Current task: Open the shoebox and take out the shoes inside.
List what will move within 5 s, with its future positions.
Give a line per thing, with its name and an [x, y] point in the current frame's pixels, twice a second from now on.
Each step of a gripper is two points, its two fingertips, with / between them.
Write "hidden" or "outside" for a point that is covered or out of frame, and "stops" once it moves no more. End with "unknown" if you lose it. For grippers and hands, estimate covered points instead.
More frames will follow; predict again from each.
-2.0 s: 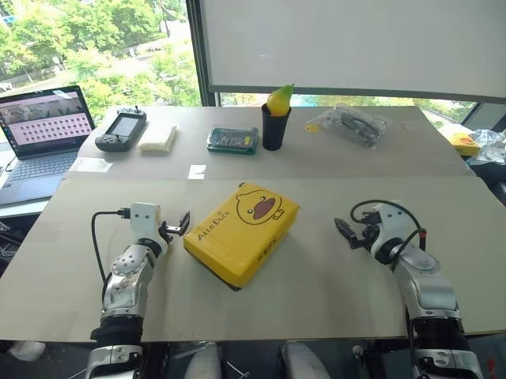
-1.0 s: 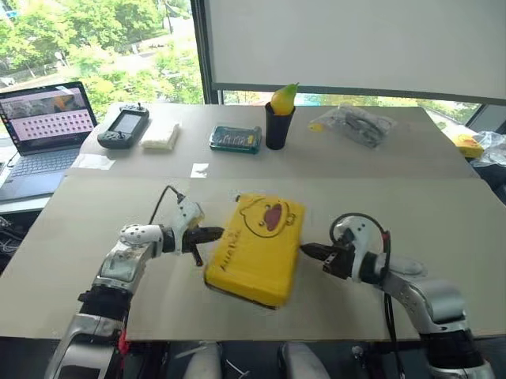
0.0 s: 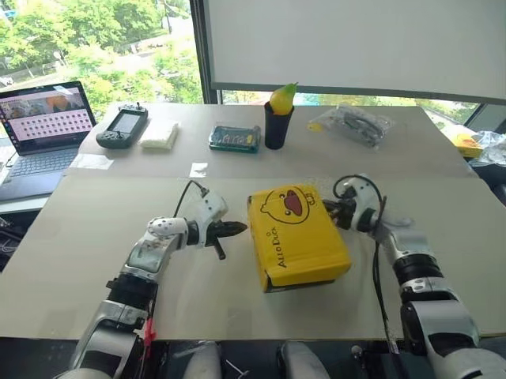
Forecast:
yellow shoebox: [297, 238] [291, 236] [279, 229] [240, 231] [241, 238] [240, 238] [240, 238] [239, 238] [247, 224] [259, 213] [235, 218]
pink shoe: hidden hidden hidden [257, 235] [257, 235] [257, 235] [257, 235] [257, 235] [263, 216] [271, 197] [271, 112]
pink shoe: hidden hidden hidden [286, 239] [286, 239] [286, 239] [286, 239] [286, 239] [293, 223] [300, 211] [276, 206]
left gripper: [247, 227]/[245, 224] [214, 213]/[210, 202] [213, 206]/[202, 174] [161, 136]/[146, 92] [183, 194]/[176, 155] [192, 199]/[184, 160] [197, 202]/[189, 163] [195, 202]/[186, 162] [201, 200]/[191, 161] [205, 198]/[197, 159] [206, 197]/[198, 159]
right gripper: [316, 204]/[320, 200] [334, 238]/[337, 235] [301, 203]/[303, 198] [206, 200]/[209, 197] [253, 198]/[257, 193] [252, 220]/[258, 212] [247, 240]/[255, 232] [240, 252]/[255, 240] [255, 235]/[264, 225] [263, 217]/[272, 208] [261, 137]/[269, 131]

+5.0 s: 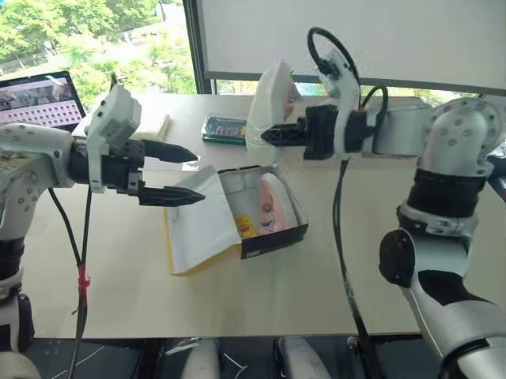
yellow shoebox: [235, 218] [229, 218] [229, 218] [232, 218] [232, 218] [230, 219] [231, 218] [240, 233] [250, 246] stops
pink shoe: [271, 112] [379, 125] [354, 184] [356, 185] [356, 185] hidden hidden hidden [356, 185] stops
pink shoe: [276, 206] [273, 205] [273, 205] [275, 205] [275, 205] [274, 205] [274, 205] [280, 209] [286, 213] stops
left gripper: [206, 197]/[198, 159] [210, 197]/[204, 158] [211, 199]/[205, 160] [211, 198]/[204, 160] [208, 201]/[199, 163] [202, 203]/[192, 165] [200, 205]/[187, 167] [202, 205]/[190, 167] [206, 205]/[194, 167] [210, 202]/[198, 165] [212, 204]/[201, 167]
right gripper: [261, 137]/[269, 131] [371, 145]/[379, 140] [357, 198]/[367, 184] [289, 157]/[305, 148] [263, 194]/[279, 176] [255, 197]/[276, 180] [259, 198]/[274, 183] [242, 180]/[253, 170] [231, 163]/[239, 156] [268, 208]/[277, 191] [285, 241]/[293, 221]

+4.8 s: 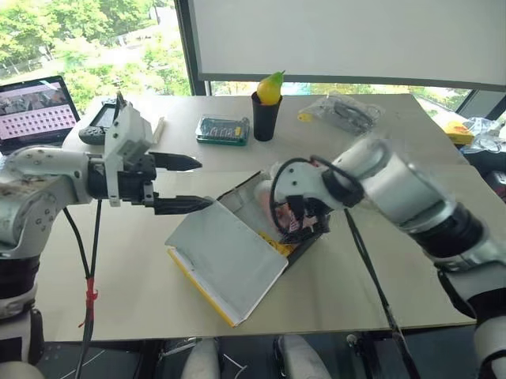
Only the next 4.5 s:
yellow shoebox: [249, 246] [253, 249] [258, 251] [259, 243] [257, 235] [256, 235] [252, 235] [247, 235] [248, 235] [253, 235]
pink shoe: [356, 185] hidden hidden hidden [356, 185] [356, 185] [353, 184] stops
pink shoe: [286, 213] [290, 214] [291, 214] [281, 202] [271, 176] [318, 131] [378, 118] [354, 152] [347, 151] [351, 154]
left gripper: [213, 203]/[202, 166] [211, 205]/[198, 168] [208, 208]/[196, 171] [210, 209]/[198, 173] [213, 209]/[203, 172] [218, 209]/[210, 171] [225, 209]/[217, 172] [228, 209]/[220, 172] [227, 207]/[217, 171] [200, 187]/[176, 163]
right gripper: [280, 241]/[290, 219] [292, 242]/[297, 224] [299, 243]/[300, 228] [278, 226]/[280, 214] [257, 183]/[262, 173] [306, 115]/[313, 106] [364, 95]/[371, 88] [333, 135]/[340, 126] [324, 107]/[345, 98] [340, 142]/[370, 136]

